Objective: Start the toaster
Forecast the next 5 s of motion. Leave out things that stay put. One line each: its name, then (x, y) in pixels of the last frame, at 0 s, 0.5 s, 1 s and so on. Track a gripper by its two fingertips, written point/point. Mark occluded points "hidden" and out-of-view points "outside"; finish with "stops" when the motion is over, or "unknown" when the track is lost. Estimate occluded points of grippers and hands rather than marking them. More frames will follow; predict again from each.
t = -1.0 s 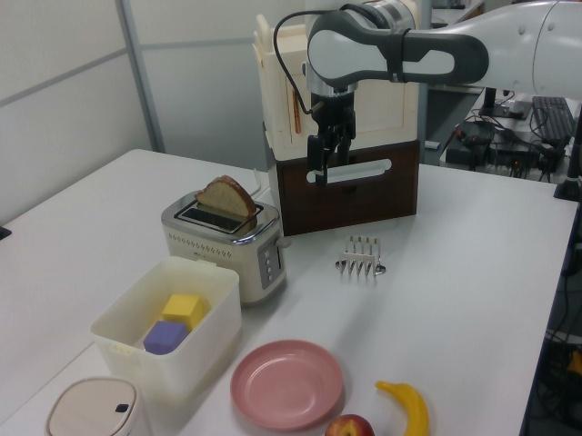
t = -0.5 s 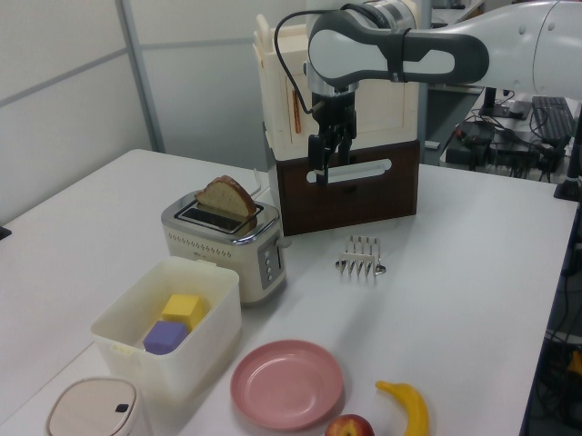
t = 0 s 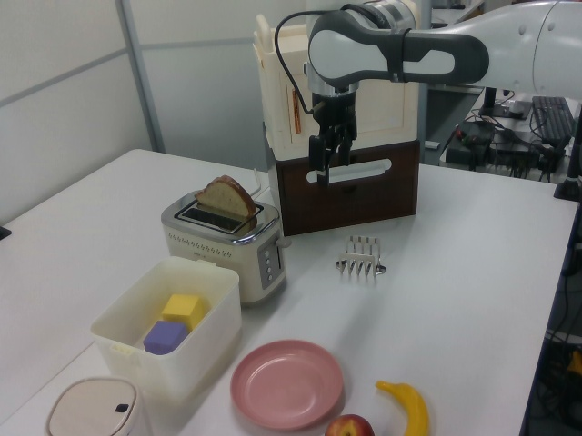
toaster lever: (284, 243) (284, 243) (284, 243) (284, 243) (284, 243) (284, 243) (284, 245) (284, 252) (285, 257) stops
gripper: (344, 166)/(324, 185) (338, 185)/(335, 189) (333, 200)/(333, 200) (313, 206)/(313, 206) (300, 219)/(300, 219) (289, 237)/(289, 237) (290, 244)/(289, 244) (287, 249)/(287, 250) (288, 254)/(288, 255) stops

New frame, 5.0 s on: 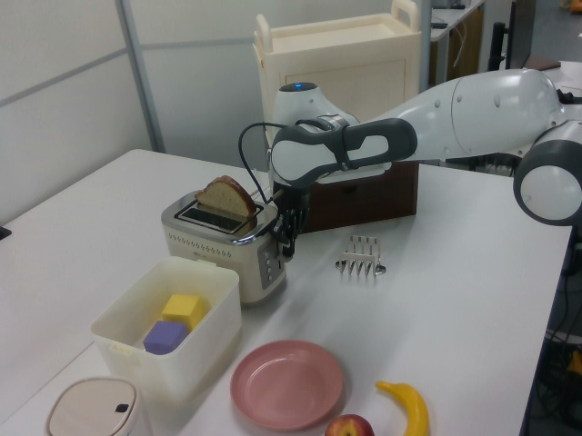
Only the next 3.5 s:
toaster lever: (285, 258) (285, 258) (285, 264) (286, 267) (286, 268) (285, 259) (284, 243) (284, 243)
gripper: (288, 254)/(288, 255) (288, 255)/(288, 255) (291, 262)/(291, 262) (292, 265)/(292, 265) (292, 266)/(292, 267) (294, 252)/(293, 253) (323, 184)/(310, 198) (339, 176)/(320, 198)

